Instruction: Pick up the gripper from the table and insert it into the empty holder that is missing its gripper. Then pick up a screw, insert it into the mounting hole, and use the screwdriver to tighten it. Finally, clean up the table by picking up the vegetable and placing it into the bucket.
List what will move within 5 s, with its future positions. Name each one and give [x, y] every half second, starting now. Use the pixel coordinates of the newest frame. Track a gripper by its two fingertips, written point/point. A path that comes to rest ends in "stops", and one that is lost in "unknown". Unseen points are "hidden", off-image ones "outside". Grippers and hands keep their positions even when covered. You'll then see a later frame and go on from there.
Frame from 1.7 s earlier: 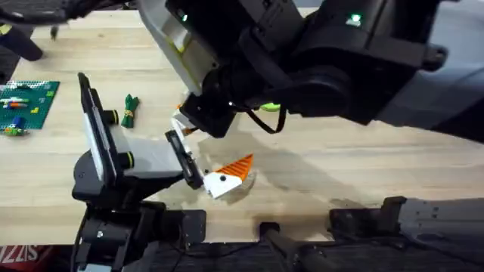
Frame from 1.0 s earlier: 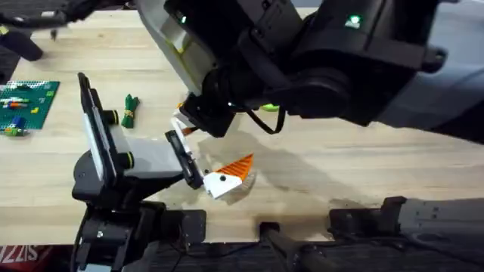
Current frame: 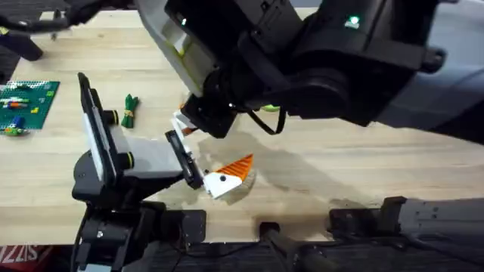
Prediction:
robot's left gripper: [227, 116]/[250, 153] [227, 116]/[250, 153] [226, 115]/[250, 153] [226, 115]/[249, 152] [230, 121]/[243, 142] [237, 133]/[237, 133] stops
robot's right gripper: [182, 108]/[182, 108] [181, 112]/[181, 112] [175, 121]/[188, 102] [173, 121]/[200, 84] [171, 123]/[199, 84] [170, 110]/[201, 73] [253, 87]/[290, 62] [349, 46]/[395, 40] [384, 39]/[425, 29] [359, 59]/[391, 47] [343, 73]/[369, 64]

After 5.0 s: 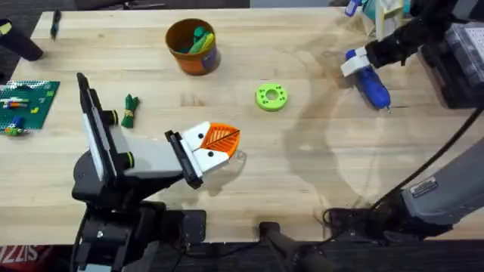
blue electric screwdriver: [369, 80] [369, 80] [369, 80] [369, 80] [369, 80] [370, 81] [400, 65] [419, 56] [377, 62] [345, 57] [300, 52]
robot's right gripper: [343, 73]/[369, 64] [347, 78]/[373, 70] [342, 80]/[368, 72] [342, 76]/[368, 68] [345, 77]/[368, 70] [359, 74]/[359, 74] [382, 59]/[382, 59] [417, 41]/[417, 41] [372, 37]/[372, 37] [322, 62]/[322, 62] [296, 18]/[296, 18]

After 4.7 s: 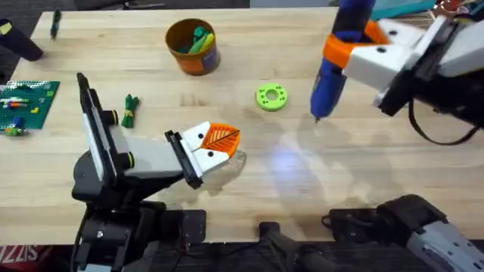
blue electric screwdriver: [340, 48] [274, 54] [208, 59] [182, 62] [175, 61] [172, 68] [171, 69] [170, 67] [168, 60] [170, 62] [173, 63]
robot's right gripper: [328, 33]/[328, 33] [260, 13]/[260, 13] [180, 49]/[180, 49] [158, 67]/[158, 67] [152, 65]/[152, 65] [150, 69]/[150, 69] [150, 71]/[150, 71] [150, 70]/[150, 70] [146, 62]/[146, 62] [148, 69]/[148, 69] [153, 66]/[153, 66]

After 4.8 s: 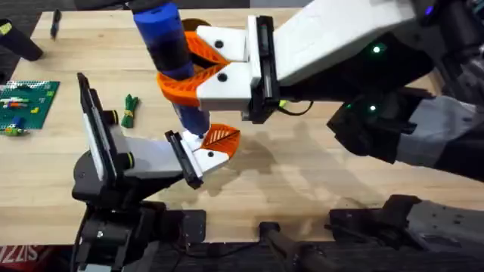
blue electric screwdriver: [173, 63] [174, 64] [174, 64] [172, 60] [175, 15] [284, 8] [314, 17] [317, 44] [319, 60] stops
small black screw: [200, 136] [200, 136] [200, 136] [200, 136] [200, 136] [200, 136] [200, 136] [200, 136] [200, 136] [199, 133] [189, 114]
robot's left gripper: [238, 133]/[238, 133] [238, 133]/[238, 133] [238, 134]/[238, 134] [238, 134]/[238, 134] [238, 134]/[238, 134] [238, 134]/[238, 134] [238, 134]/[238, 134] [238, 134]/[238, 134] [238, 134]/[238, 134] [237, 132]/[239, 136] [226, 114]/[249, 151]
robot's right gripper: [152, 65]/[152, 65] [153, 68]/[153, 68] [154, 68]/[154, 68] [151, 63]/[151, 63] outside outside [305, 25]/[305, 25] [304, 64]/[304, 64] [307, 75]/[306, 44] [307, 61]/[329, 32] [339, 54]/[381, 40]

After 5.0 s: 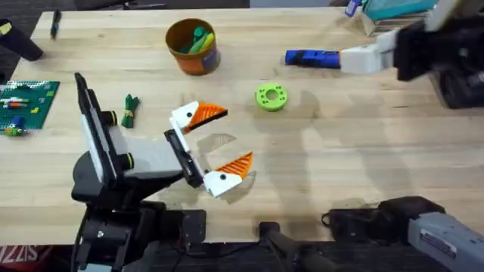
green toy vegetable bundle: [130, 111] [130, 111] [130, 111] [130, 111] [130, 111] [130, 111] [130, 111] [130, 111] [128, 112] [133, 101] [157, 43]
robot's left gripper: [226, 114]/[249, 151] [185, 91]/[226, 116] [147, 69]/[196, 80] [129, 90]/[175, 97] [115, 98]/[156, 99] [112, 104]/[149, 100] [113, 112]/[148, 107] [116, 115]/[149, 110] [125, 114]/[138, 112] [136, 109]/[136, 109] [145, 10]/[145, 10]
robot's right gripper: [339, 54]/[381, 40] [363, 59]/[410, 52] stops

